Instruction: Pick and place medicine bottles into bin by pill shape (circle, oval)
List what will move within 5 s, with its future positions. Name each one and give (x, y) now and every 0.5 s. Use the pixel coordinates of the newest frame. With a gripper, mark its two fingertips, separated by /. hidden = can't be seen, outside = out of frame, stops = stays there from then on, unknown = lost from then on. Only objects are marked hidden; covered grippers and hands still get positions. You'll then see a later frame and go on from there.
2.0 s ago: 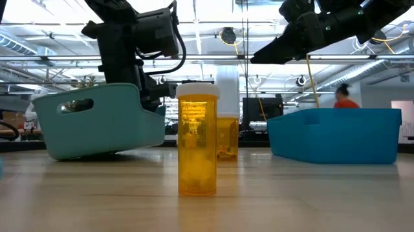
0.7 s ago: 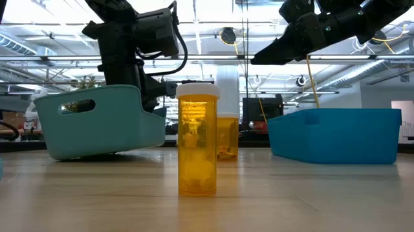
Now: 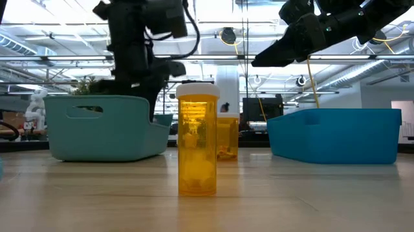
pink medicine bottle: hidden (184, 65) (194, 52) (202, 42) (200, 42) (202, 40) (221, 28) (240, 16) hidden hidden hidden
robot's left gripper: (139, 127)/(150, 125) (177, 70)/(181, 65) (193, 54)/(191, 50) (194, 54)/(192, 50) (192, 55)/(190, 51) (192, 53)/(189, 49) (193, 43)/(188, 45) (192, 19)/(191, 17) outside outside outside
robot's right gripper: (257, 58)/(254, 64) (251, 41)/(247, 52) (227, 29)/(224, 39) (210, 41)/(208, 48) (209, 42)/(208, 47) (209, 42)/(209, 46) (210, 43)/(209, 47) (247, 20)/(244, 25) outside outside outside

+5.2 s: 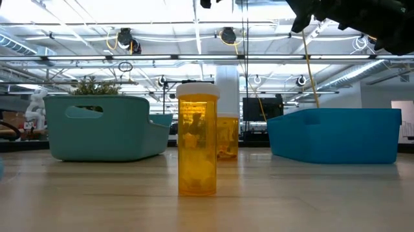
pink medicine bottle: hidden hidden hidden hidden hidden hidden (148, 99) (145, 120) (146, 127) (147, 128) hidden
robot's left gripper: outside outside outside outside outside (166, 38)/(165, 35) (150, 94)/(147, 95) (149, 122)/(146, 124) (153, 122)/(150, 125) (153, 116)/(149, 119) (154, 78)/(151, 77)
robot's right gripper: outside outside outside outside outside/(267, 20) (274, 7)/(268, 28) (273, 12)/(267, 32) (273, 14)/(267, 34) (273, 13)/(267, 34) (273, 14)/(267, 34) (273, 4)/(265, 28)

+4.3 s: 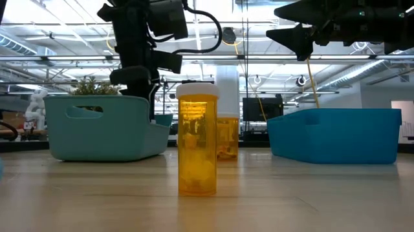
robot's left gripper: (153, 121)/(149, 124) (154, 94)/(151, 94) (149, 64)/(144, 61) (128, 40)/(115, 32) (124, 13)/(109, 0) (137, 16)/(125, 7) (101, 36)/(81, 29) outside outside outside outside
robot's right gripper: (273, 14)/(267, 34) (273, 14)/(267, 35) outside/(264, 16) outside/(303, 5) outside/(342, 15) outside (161, 1)/(160, 29) (163, 6)/(160, 30) (178, 5)/(169, 25) (185, 3)/(176, 24) (184, 2)/(175, 24)

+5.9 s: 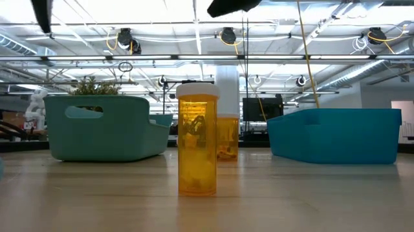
light blue medicine bottle: (0, 169) (0, 169) (0, 169) (1, 171) (16, 151) (74, 57) hidden hidden hidden hidden hidden
robot's left gripper: (46, 29)/outside outside outside outside (1, 183)/outside (107, 54)/(83, 59) outside outside outside outside outside
robot's right gripper: outside/(217, 13) outside/(223, 7) outside/(226, 9) outside/(227, 8) outside/(227, 8) outside/(221, 15) outside outside outside outside outside

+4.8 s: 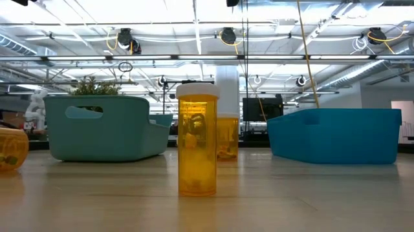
light blue medicine bottle: hidden hidden hidden (178, 0) (178, 0) (174, 8) (135, 60) hidden hidden hidden hidden
robot's left gripper: outside outside outside outside outside outside (145, 49)/(142, 44) (131, 101)/(130, 101) (124, 113)/(125, 113) (126, 115)/(126, 115) (126, 117)/(127, 118)
robot's right gripper: outside outside (175, 7)/(179, 15) (178, 19)/(183, 26) (178, 19)/(183, 26) (184, 27)/(193, 41) outside/(217, 19) (212, 1)/(218, 22) stops

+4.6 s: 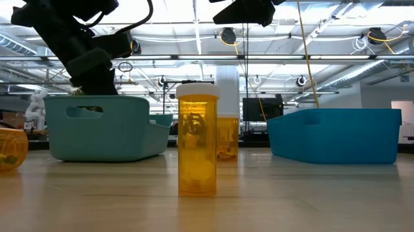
robot's left gripper: (126, 115)/(126, 115) (126, 118)/(127, 119) (125, 119)/(125, 120) (125, 121)/(125, 121) (123, 123)/(123, 124) (123, 123)/(123, 125) (125, 105)/(124, 106) (130, 47)/(126, 40) (110, 34)/(101, 25) (65, 41)/(46, 27) (78, 17)/outside
robot's right gripper: (212, 1)/(218, 22) (212, 1)/(218, 22) (212, 1)/(218, 22) (212, 1)/(218, 22) (212, 1)/(218, 22) (212, 1)/(218, 22) (212, 2)/(217, 22) (219, 1)/(222, 23) outside/(264, 21) outside/(258, 23) outside/(341, 35)

